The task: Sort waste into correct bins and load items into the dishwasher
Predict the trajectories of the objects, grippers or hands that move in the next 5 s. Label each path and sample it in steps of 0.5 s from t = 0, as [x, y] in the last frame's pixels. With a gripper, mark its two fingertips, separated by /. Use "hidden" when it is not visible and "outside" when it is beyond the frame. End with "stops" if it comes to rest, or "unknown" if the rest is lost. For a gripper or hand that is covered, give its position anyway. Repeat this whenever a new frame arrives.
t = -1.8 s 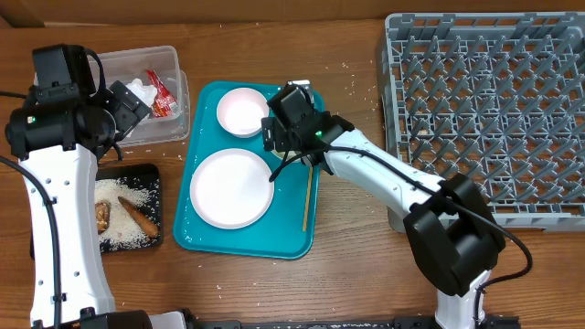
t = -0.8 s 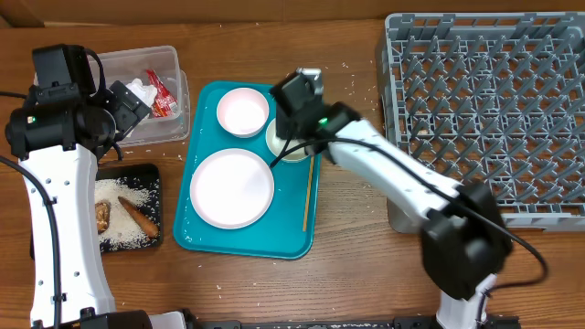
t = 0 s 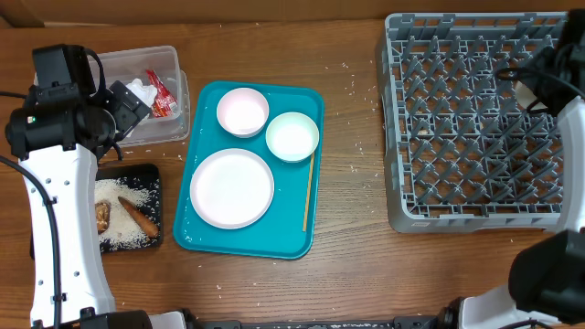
white cup: [532, 93] [521, 110] [514, 120] [514, 120] [514, 120] [514, 121] [515, 122] [516, 122] [516, 123] stops
robot's right gripper: [538, 72]/[564, 94] [519, 84]/[557, 117] [454, 54]/[482, 69] [515, 87]/[515, 87] [537, 104]/[537, 104] [507, 95]/[507, 95] [526, 112]/[526, 112] [557, 84]/[557, 84] [524, 94]/[524, 94] [529, 111]/[529, 111] [537, 125]/[537, 125]

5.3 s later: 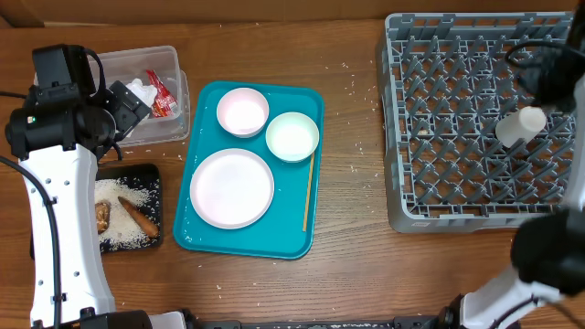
white bowl: [292, 137] [292, 137] [292, 137] [292, 137] [292, 137] [295, 136] [339, 111] [474, 28] [487, 32] [500, 35] [513, 48]
robot's right gripper: [534, 86]/[535, 87] [354, 61]/[386, 71] [271, 142]/[297, 136] [265, 141]/[288, 136] [269, 149]/[288, 144] [273, 152]/[274, 151] [301, 106]/[301, 106] outside [507, 5]/[507, 5] [503, 21]/[503, 21] [528, 44]/[528, 45]

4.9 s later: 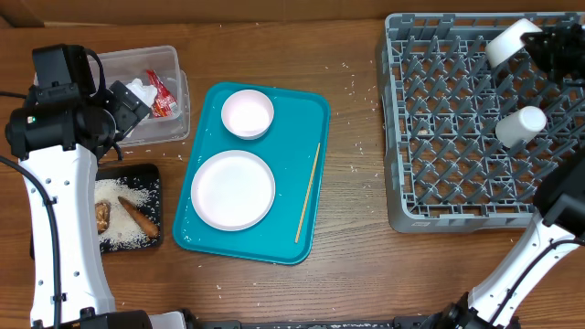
white bowl: [512, 42] [516, 71] stops
pink bowl: [248, 114] [248, 114] [248, 114] [248, 114] [248, 114] [248, 114] [248, 114] [259, 119] [274, 125] [289, 131] [289, 131]
robot's right gripper: [524, 38]/[524, 39] [566, 83]/[568, 86] [555, 55]/[558, 58] [320, 65]/[362, 66] [233, 127]/[263, 113] [241, 131]/[270, 119] [269, 113]/[297, 111] [271, 120]/[292, 120] [297, 134]/[309, 134] [308, 114]/[323, 117] [260, 118]/[274, 117]

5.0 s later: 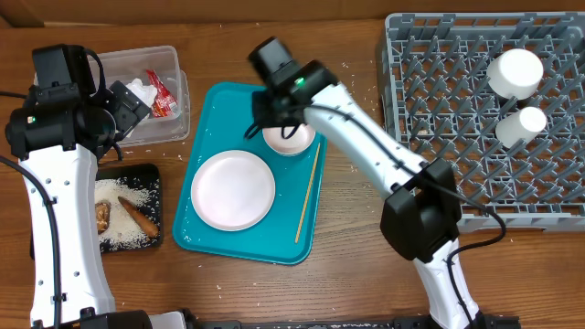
pink bowl: [289, 131] [289, 131] [290, 131] [292, 131] [327, 118] [415, 86] [489, 101] [484, 109] [456, 98] [468, 95] [464, 98]
robot's right gripper: [260, 118]/[274, 117] [259, 132]/[273, 130] [260, 136]/[274, 135] [271, 144]/[276, 144] [286, 114]/[286, 114] [394, 67]/[394, 68] [488, 81]/[488, 81] [466, 89]/[466, 89] [447, 91]/[447, 91] [478, 93]/[478, 93] [473, 82]/[473, 82]

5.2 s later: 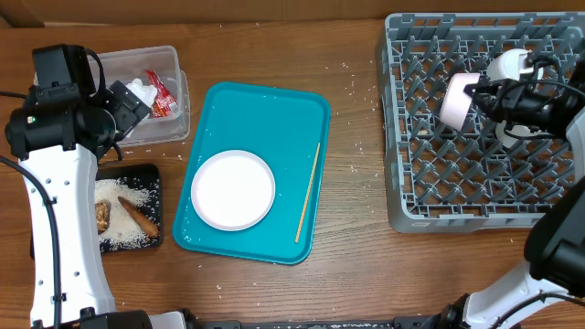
pink bowl: [459, 101] [472, 103] [480, 118] [476, 128] [476, 128] [477, 131] [479, 136] stops
robot's right gripper: [464, 90]/[464, 90] [479, 102]/[479, 102] [502, 124]/[504, 128] [516, 125]/[524, 134] [474, 109]/[474, 109] [480, 132]/[480, 132] [499, 139]/[499, 139] [504, 120]/[504, 120] [505, 120]/[505, 120] [502, 134]/[502, 134] [461, 84]/[467, 88]

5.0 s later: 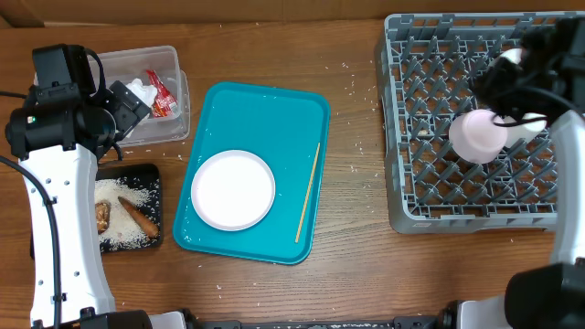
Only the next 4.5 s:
wooden chopstick: [308, 193] [308, 193] [308, 193] [308, 193] [308, 193] [318, 178] [350, 140] [419, 68] [403, 90] [408, 113]
robot's right gripper: [461, 84]/[467, 88] [308, 126]/[347, 125] [294, 169]/[317, 172] [295, 187]/[316, 190] [296, 191]/[315, 193] [311, 198]/[311, 198] [357, 126]/[357, 126] [423, 65]/[424, 65] [404, 85]/[423, 85] [370, 100]/[393, 103]

